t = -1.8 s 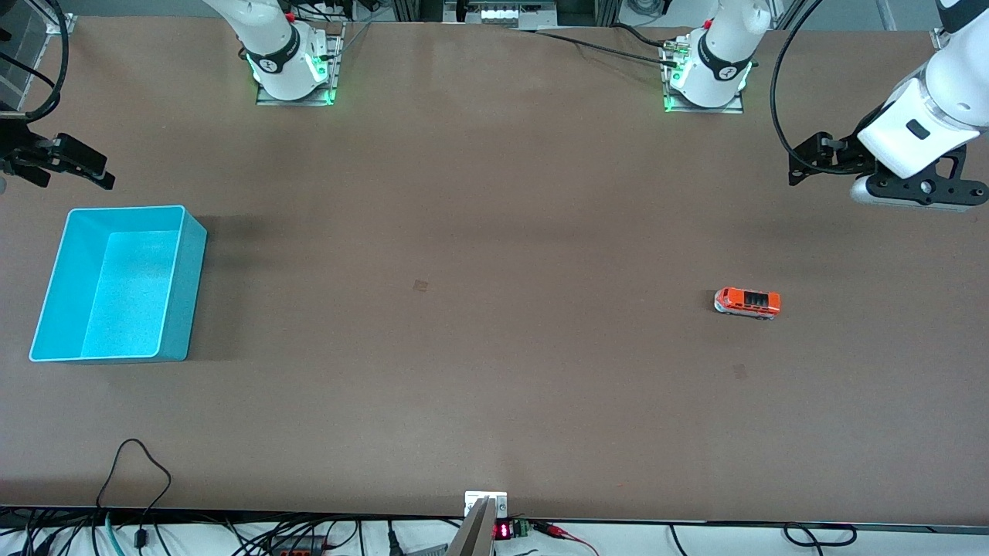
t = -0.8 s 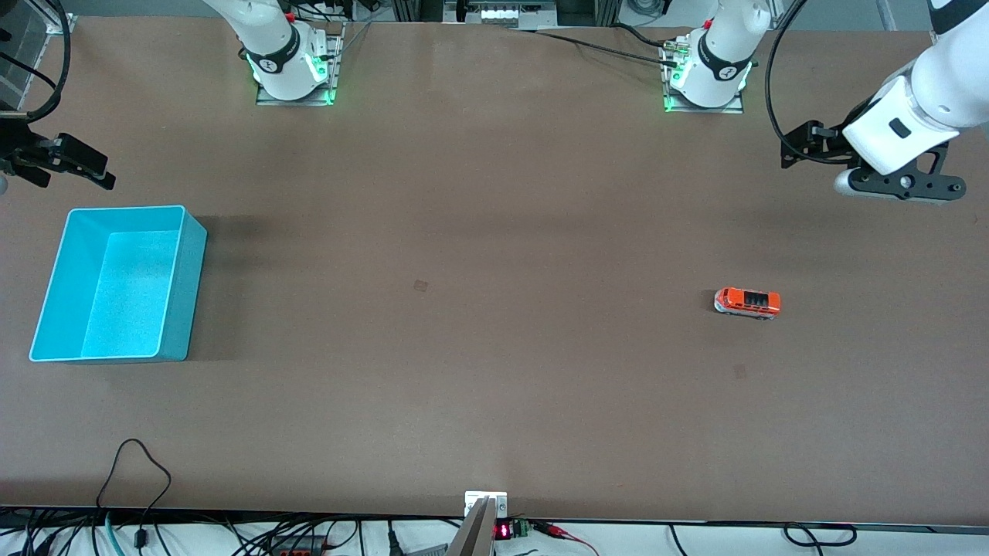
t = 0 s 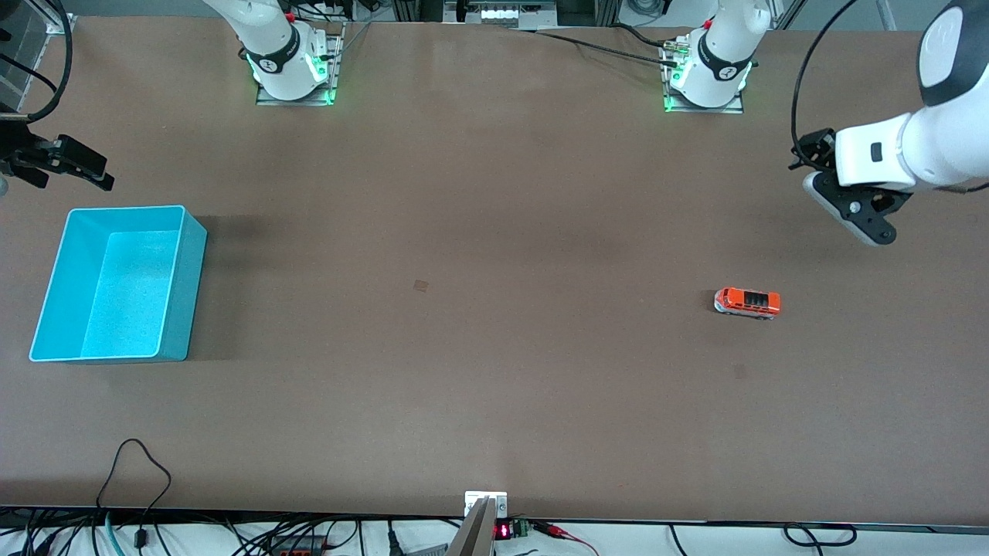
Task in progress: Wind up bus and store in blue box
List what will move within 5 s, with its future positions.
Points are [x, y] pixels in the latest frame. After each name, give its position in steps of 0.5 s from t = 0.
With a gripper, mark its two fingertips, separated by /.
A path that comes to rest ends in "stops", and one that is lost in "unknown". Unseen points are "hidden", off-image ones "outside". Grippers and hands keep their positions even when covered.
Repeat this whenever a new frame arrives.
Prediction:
orange toy bus: [746, 303] [746, 303] [746, 303] [746, 303] [746, 303] [746, 304] [764, 304] [786, 304] [821, 303] [841, 302] [837, 300]
robot's left gripper: [795, 164]/[838, 200] [780, 219]/[804, 262] [773, 269]/[782, 311] [758, 282]/[764, 322] [752, 292]/[755, 313] [751, 292]/[755, 313] [751, 292]/[755, 312] [780, 292]/[785, 312] [831, 290]/[836, 310] [851, 289]/[857, 309] [851, 279]/[860, 311]
robot's right gripper: [47, 182]/[108, 185] [52, 185]/[112, 187] [56, 184]/[116, 186] [83, 190]/[144, 188] [51, 183]/[116, 184] [61, 196]/[126, 196] [49, 192]/[113, 198] [46, 188]/[108, 198] [0, 181]/[64, 192] [29, 183]/[93, 190] [47, 192]/[109, 197]

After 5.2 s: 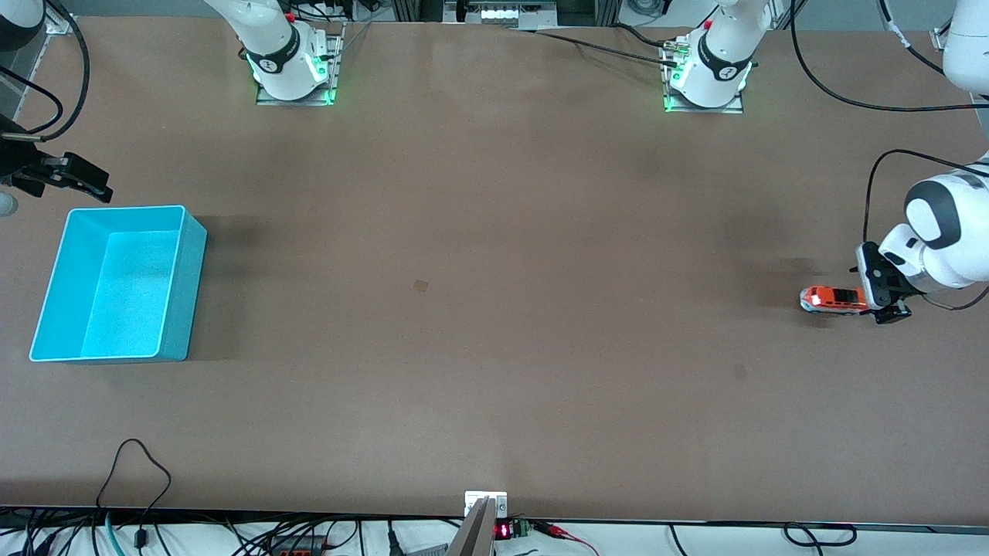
orange toy bus: [833, 300] [721, 292] [589, 283] [386, 271] [255, 261] [232, 258] stops
robot's left gripper: [855, 272]/[865, 311] [863, 248]/[872, 289] [878, 206]/[897, 248] [879, 179]/[913, 214] [861, 175]/[911, 198] [865, 191]/[918, 211] [856, 211]/[915, 222] [847, 207]/[908, 216] [849, 206]/[910, 213] [838, 184]/[897, 188] [832, 182]/[892, 189]
robot's right gripper: [44, 191]/[106, 197] [35, 184]/[98, 190] [31, 181]/[95, 188] [33, 184]/[96, 191] [34, 186]/[97, 192] [40, 189]/[101, 196] [87, 218]/[143, 215] [135, 250]/[180, 229] [156, 258]/[192, 228] [183, 270]/[208, 234] [201, 281]/[218, 243]

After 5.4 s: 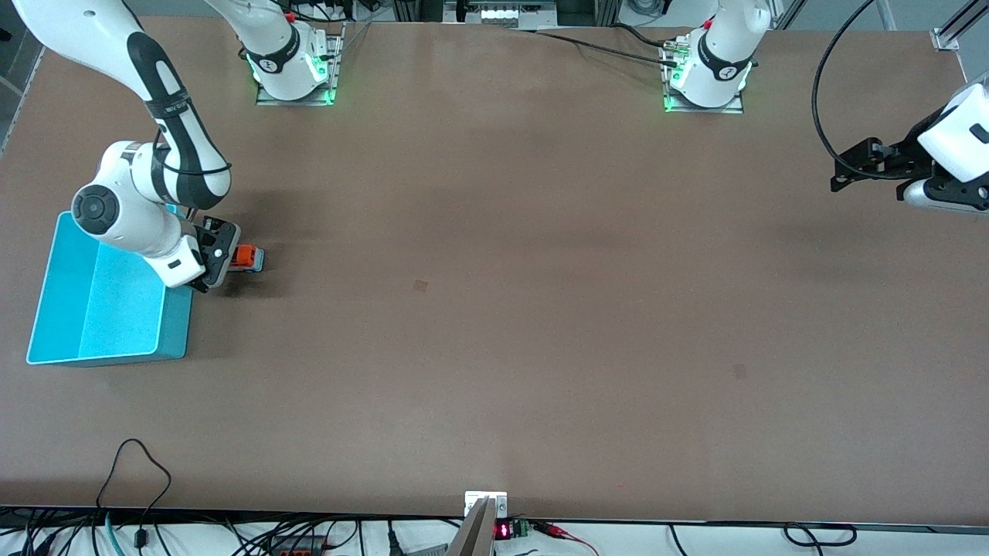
orange toy bus: [232, 258] [232, 259] [221, 269] [166, 262] [101, 249] [107, 253] [119, 266] [128, 278] stops
robot's right gripper: [216, 281]/[231, 244] [227, 275]/[238, 244] [217, 280]/[229, 259] [167, 281]/[194, 266] [84, 253]/[113, 252] [95, 253]/[120, 258] [105, 282]/[129, 285] [116, 282]/[139, 284] [104, 283]/[139, 286] [27, 257]/[76, 259] [9, 218]/[66, 223]

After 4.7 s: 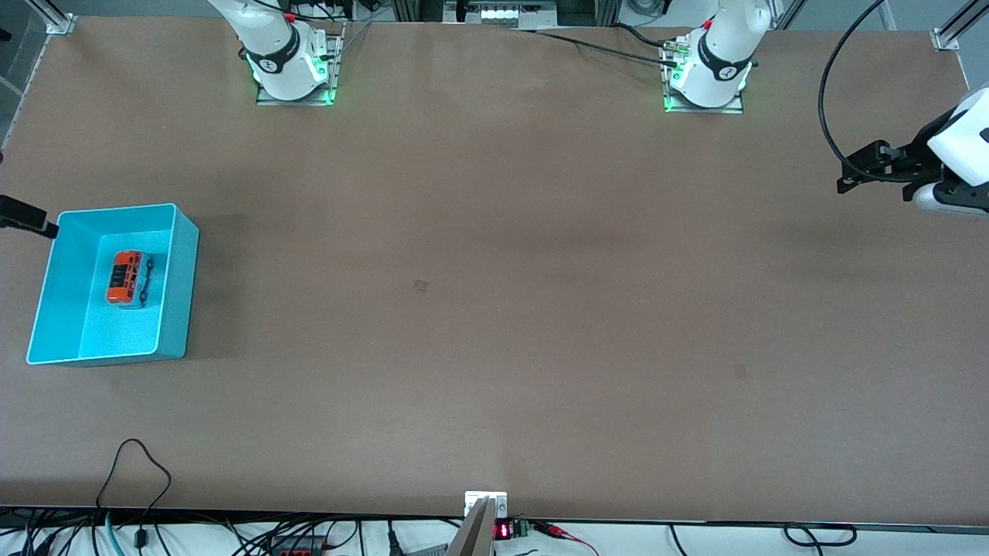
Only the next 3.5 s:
robot's right gripper: outside/[55, 233] [16, 214]/[75, 220] [13, 208]/[69, 215] [19, 192]/[77, 200] [18, 185]/[76, 193] stops

